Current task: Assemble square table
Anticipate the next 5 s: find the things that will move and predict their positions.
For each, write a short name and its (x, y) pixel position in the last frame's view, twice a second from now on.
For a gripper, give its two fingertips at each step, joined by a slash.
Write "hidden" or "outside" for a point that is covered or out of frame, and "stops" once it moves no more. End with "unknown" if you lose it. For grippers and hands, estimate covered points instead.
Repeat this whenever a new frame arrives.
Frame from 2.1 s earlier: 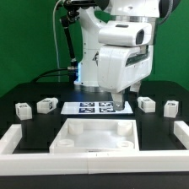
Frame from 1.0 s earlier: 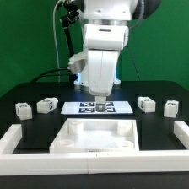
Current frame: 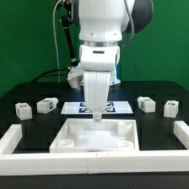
white square tabletop: (97, 138) (97, 138) (99, 139) (99, 139) (115, 139) (141, 139) (146, 139) stops
gripper: (98, 122)/(99, 110) (99, 128)/(100, 120) (99, 125)/(99, 124) (99, 125)/(99, 123) (120, 125)/(120, 123) (141, 125)/(141, 123) (142, 127)/(140, 121) (143, 131)/(138, 118) (142, 127)/(139, 114) (149, 103)/(157, 95) (154, 101)/(170, 95)

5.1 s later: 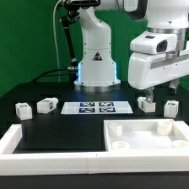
white table leg with tags: (171, 109) (171, 109) (171, 109) (171, 109) (171, 109) (171, 109) (172, 109) (172, 109) (172, 109) (169, 85) (168, 78)
gripper: (153, 101)/(171, 95) (157, 98)/(183, 96) (157, 101)/(183, 99) (155, 101)/(182, 101) (159, 102)/(185, 102) (160, 103)/(185, 104) (162, 108)/(187, 109) (169, 109)/(180, 109) (169, 109)/(180, 109) (163, 78)/(175, 77) (163, 80)/(176, 78)

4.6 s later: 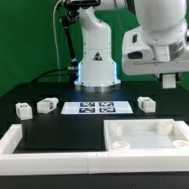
white table leg with tags: (168, 79) (168, 78) (168, 77) (171, 77) (175, 82) (179, 85) (182, 97) (182, 109) (181, 118) (182, 122) (182, 125)
gripper: (163, 80)/(176, 79) (160, 74)/(173, 72) (162, 71)/(176, 69) (169, 61)/(185, 58) (166, 68)/(182, 65) (170, 72)/(185, 70) (180, 85)/outside (173, 98)/(187, 97) (173, 105)/(187, 103) (176, 110)/outside (175, 113)/outside

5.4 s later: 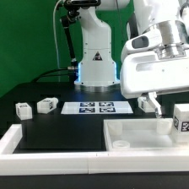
white table leg with tags: (182, 126) (182, 126) (182, 126) (182, 126) (182, 126) (182, 126) (177, 125) (177, 125) (180, 125) (181, 126) (181, 126)
gripper: (166, 115)/outside (165, 115)/outside (172, 114)/outside (174, 113)/outside (174, 119)/outside (161, 121)/outside (162, 121)/(187, 117) (167, 119)/(184, 119) (179, 118)/outside (180, 118)/outside (168, 115)/outside

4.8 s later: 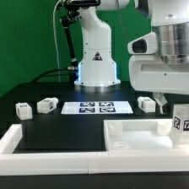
gripper: (170, 113)/outside (172, 118)/outside (182, 118)/outside (177, 119)/outside (179, 119)/outside (172, 118)/outside (165, 119)/outside (167, 120)/outside (175, 118)/outside (176, 117)/outside (179, 117)/outside

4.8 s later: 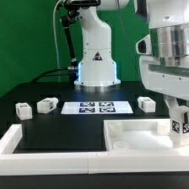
gripper: (179, 117)/outside (172, 115)/outside (166, 113)/outside (165, 117)/outside (172, 117)/outside (174, 116)/outside (177, 116)/outside (186, 115)/outside (174, 112)/outside (171, 122)/outside (179, 124)/outside

